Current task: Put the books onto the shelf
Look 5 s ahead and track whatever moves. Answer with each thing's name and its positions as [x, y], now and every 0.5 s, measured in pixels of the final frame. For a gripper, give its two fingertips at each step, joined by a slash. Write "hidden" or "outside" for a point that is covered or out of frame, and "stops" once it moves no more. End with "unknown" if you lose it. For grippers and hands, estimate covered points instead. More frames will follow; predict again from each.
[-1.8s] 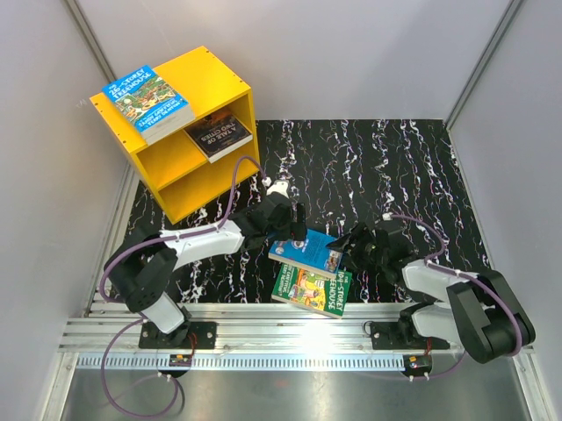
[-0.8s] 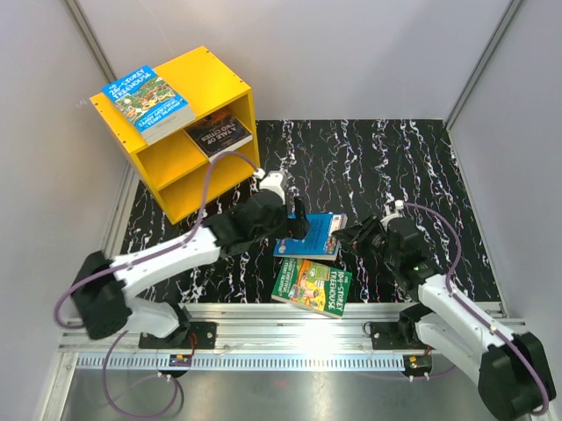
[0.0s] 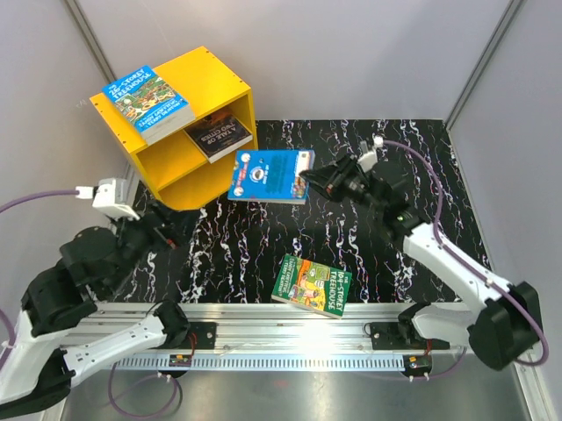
blue paperback book: [271, 176] [238, 150] [229, 135] [221, 132] stops
robot's left gripper: [169, 212]/[201, 210] [148, 229]/[179, 226] [141, 236]/[172, 233] [127, 242]/[158, 239] [125, 246]/[157, 244] [129, 246]/[160, 244] [135, 244]/[166, 242] [180, 241]/[211, 240] [249, 257]/[277, 257] [274, 264]/[301, 265] [291, 270]/[317, 272]
robot's right gripper: [302, 173]/[304, 177] [269, 147]/[270, 151] [253, 140]/[255, 144] [235, 140]/[237, 145] [235, 137]/[237, 142] [228, 125]/[235, 143] [230, 142]/[244, 163] [281, 182]/[304, 197] [344, 278]/[366, 295] [331, 294]/[352, 312] [329, 296]/[346, 311]

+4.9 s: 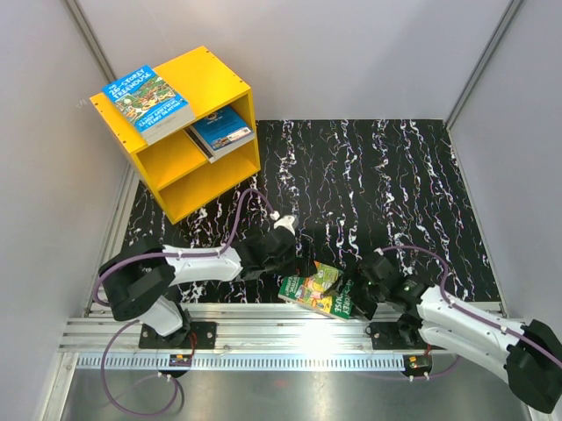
green Treehouse book: [319, 288] [325, 286] [316, 257] [265, 181] [246, 148] [229, 123] [226, 123] [227, 120] [222, 123] stops
robot's left gripper: [290, 269]/[316, 272] [293, 275]/[319, 278] [270, 243]/[300, 247] [178, 243]/[207, 241] [147, 254]/[175, 248] [138, 254]/[163, 247] [138, 254]/[162, 248] [137, 256]/[160, 250] [137, 257]/[159, 251] [137, 257]/[161, 250] [151, 253]/[182, 248]
robot's right gripper: [325, 294]/[344, 311] [347, 294]/[351, 298] [335, 260]/[340, 263] [287, 184]/[292, 187] [256, 141]/[261, 145] [247, 132]/[249, 137] [236, 138]/[238, 143] [230, 128]/[232, 135] [221, 114]/[231, 139] [220, 124]/[233, 148] [252, 152]/[272, 169]

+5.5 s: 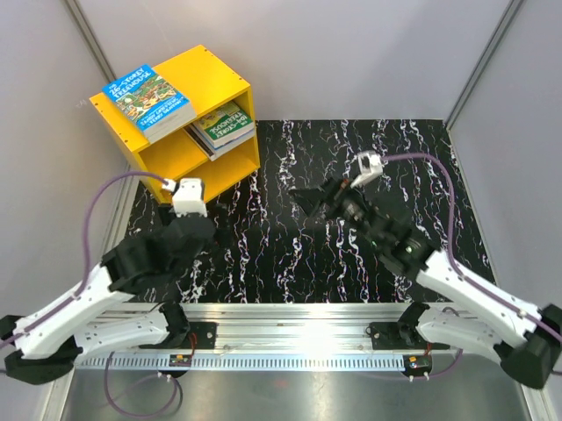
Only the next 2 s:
robot's left gripper: [192, 223]/[228, 223] [160, 207]/[191, 195] [149, 215]/[177, 203] [167, 213]/[197, 211] [166, 210]/[196, 207]
robot's right gripper: [291, 189]/[312, 187] [316, 216]/[337, 210] [326, 228]/[350, 220] [325, 237]/[348, 228] [323, 237]/[344, 229]

